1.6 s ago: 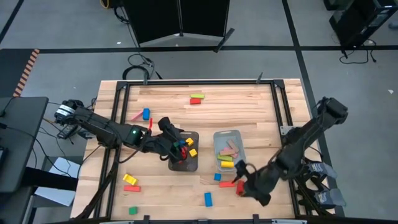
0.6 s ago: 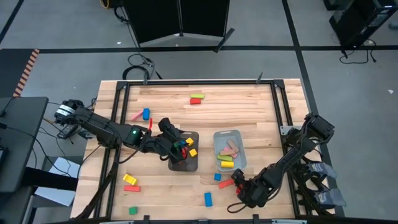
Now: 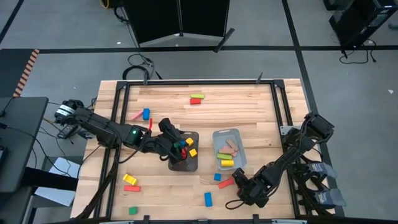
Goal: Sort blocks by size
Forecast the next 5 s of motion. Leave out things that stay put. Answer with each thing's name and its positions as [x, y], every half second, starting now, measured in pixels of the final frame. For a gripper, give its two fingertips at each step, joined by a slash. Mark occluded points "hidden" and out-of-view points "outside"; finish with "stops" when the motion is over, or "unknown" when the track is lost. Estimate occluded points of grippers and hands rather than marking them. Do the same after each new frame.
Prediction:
red rectangular block: hidden hidden [234, 172] [221, 151] [222, 141] stops
robot's left gripper: [185, 132]/[189, 144] [185, 133]/[189, 144] [183, 131]/[187, 141] [166, 120]/[173, 128] [151, 104]/[160, 110] [146, 107]/[155, 112] [142, 115]/[152, 119] [143, 116]/[153, 119] [148, 112]/[157, 117] [149, 111]/[156, 119] [151, 111]/[150, 121]
robot's right gripper: [245, 193]/[239, 187] [242, 198]/[238, 193] [234, 176]/[231, 169] [227, 153]/[226, 143] [228, 156]/[227, 142] [235, 159]/[235, 145] [233, 160]/[233, 147] [232, 160]/[233, 147] [232, 160]/[232, 147] [231, 158]/[232, 145] [229, 155]/[231, 142]

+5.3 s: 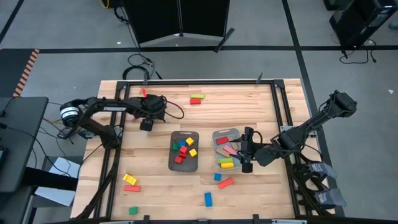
blue rectangular block: hidden hidden [169, 112] [191, 124] [211, 135] [224, 146] [222, 154] stops
robot's left gripper: [154, 108]/[152, 119] [153, 112]/[151, 119] [171, 110]/[171, 115] [180, 109]/[179, 115] [217, 135]/[217, 140] [227, 140]/[228, 150] [202, 125]/[204, 138] [176, 127]/[177, 136] [175, 132]/[176, 141] [175, 131]/[176, 140] [173, 125]/[176, 133]
robot's right gripper: [229, 154]/[230, 142] [229, 154]/[230, 142] [229, 158]/[229, 146] [234, 156]/[234, 143] [242, 154]/[241, 139] [241, 156]/[240, 141] [238, 157]/[237, 143] [216, 145]/[218, 134] [205, 126]/[207, 116] [195, 105]/[197, 96] [194, 103]/[195, 95]

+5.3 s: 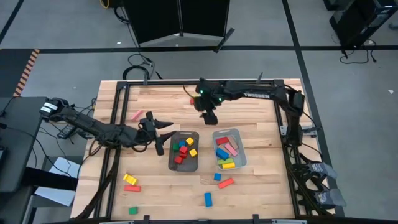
long orange-red block: [226, 183] hidden hidden hidden hidden hidden [222, 179] [226, 157] [229, 139] [231, 137] [231, 136]
robot's left gripper: [173, 123]/[176, 131] [173, 123]/[176, 131] [174, 129]/[176, 137] [175, 132]/[176, 140] [175, 132]/[176, 140] [175, 132]/[176, 140] [175, 132]/[176, 140] [176, 139]/[177, 147] [163, 151]/[163, 161] [142, 171]/[139, 183] [135, 172]/[133, 185]
robot's right gripper: [200, 118]/[198, 110] [213, 166]/[208, 157] [225, 193]/[221, 180] [228, 192]/[226, 180] [227, 188]/[225, 179] [227, 189]/[226, 184] [223, 181]/[222, 176] [235, 147]/[236, 142] [225, 155]/[227, 142] [221, 160]/[222, 147] [220, 162]/[221, 149]

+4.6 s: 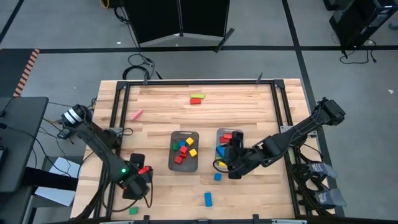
yellow arch block: hidden hidden hidden hidden [195, 160] [221, 151] [232, 157] [233, 160] stops
robot's left gripper: [141, 171]/[138, 184] [135, 174]/[133, 186] [134, 173]/[133, 183] [132, 177]/[132, 178] [182, 160]/[182, 162] [225, 147]/[225, 149] [231, 144]/[232, 153] [201, 139]/[202, 148] [184, 144]/[183, 154] [183, 147]/[183, 156] [183, 148]/[182, 158]
robot's right gripper: [220, 160]/[221, 147] [220, 162]/[221, 149] [219, 161]/[220, 149] [219, 160]/[220, 148] [219, 163]/[220, 149] [226, 162]/[227, 148] [228, 165]/[229, 151] [222, 182]/[221, 168] [215, 199]/[209, 187] [220, 190]/[211, 181] [221, 182]/[213, 175]

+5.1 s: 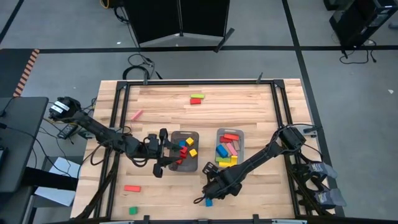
small blue cube: hidden hidden hidden [204, 196] [184, 163] [179, 153] [179, 150] stops
small red cube: [183, 149] [183, 149] [183, 149] [183, 149] [183, 149] [186, 147] [193, 146] stops
robot's left gripper: [183, 149]/[182, 158] [183, 149]/[182, 158] [183, 149]/[182, 159] [178, 152]/[176, 163] [173, 154]/[170, 165] [166, 150]/[165, 160] [164, 159]/[165, 168] [142, 174]/[143, 184] [136, 182]/[135, 193] [136, 183]/[135, 191] [149, 184]/[149, 188]
robot's right gripper: [222, 181]/[214, 175] [222, 180]/[216, 176] [216, 185]/[212, 181] [216, 212]/[208, 207] [183, 167]/[181, 159] [181, 158]/[181, 146] [200, 148]/[202, 135] [214, 165]/[215, 152] [216, 169]/[216, 156] stops

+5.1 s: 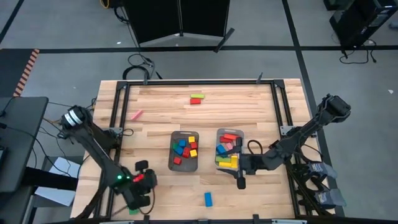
long orange-red block: hidden [192, 182] [220, 159] [233, 145] stops
robot's left gripper: [155, 181]/[155, 186] [190, 186]/[188, 191] [223, 156]/[223, 160] [232, 143]/[233, 151] [203, 129]/[205, 137] [159, 117]/[164, 121] [138, 112]/[143, 117] [136, 109]/[142, 114] [144, 111]/[149, 116] [134, 111]/[140, 116] [136, 113]/[141, 117]
robot's right gripper: [217, 169]/[216, 156] [232, 183]/[230, 167] [232, 177]/[233, 162] [233, 177]/[233, 161] [230, 173]/[230, 158] [217, 164]/[219, 151] [214, 167]/[215, 154] [217, 174]/[217, 160] [212, 178]/[212, 164] [196, 187]/[195, 172] [195, 187]/[194, 172]

